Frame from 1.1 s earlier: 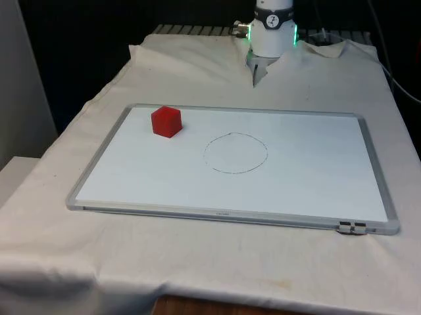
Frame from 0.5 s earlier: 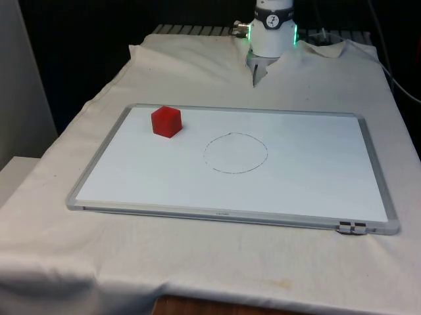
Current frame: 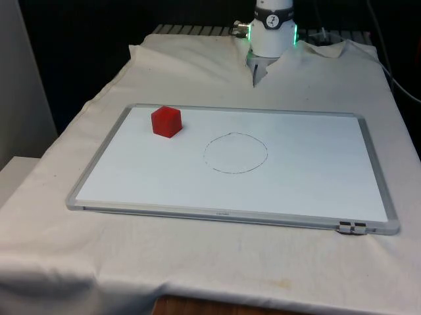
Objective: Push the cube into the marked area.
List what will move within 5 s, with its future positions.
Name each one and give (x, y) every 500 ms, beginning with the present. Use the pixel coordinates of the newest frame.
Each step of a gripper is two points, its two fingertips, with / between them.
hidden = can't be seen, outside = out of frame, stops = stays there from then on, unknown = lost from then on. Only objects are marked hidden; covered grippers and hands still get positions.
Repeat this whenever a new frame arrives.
robot gripper: outside outside outside outside outside (140, 35)/(144, 35) (140, 52)/(144, 52) (139, 74)/(143, 74) (143, 86)/(148, 86) (149, 98)/(154, 97) (159, 109)/(164, 108)

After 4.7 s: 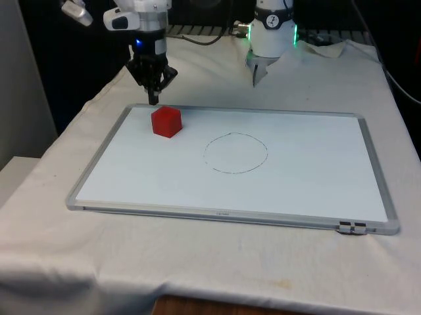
red cube: (166, 121) (173, 124) (178, 130) (181, 137) (186, 141) (197, 141) (213, 140) (227, 140) (233, 140) stops
robot gripper: (151, 104)/(156, 103) (164, 112)/(169, 112) (167, 123)/(173, 123) (165, 134)/(170, 134) (167, 139)/(172, 139) (178, 139)/(184, 139) (194, 137)/(199, 137) (208, 133)/(213, 133) (216, 122)/(221, 122) (217, 107)/(222, 106) (224, 100)/(229, 100)

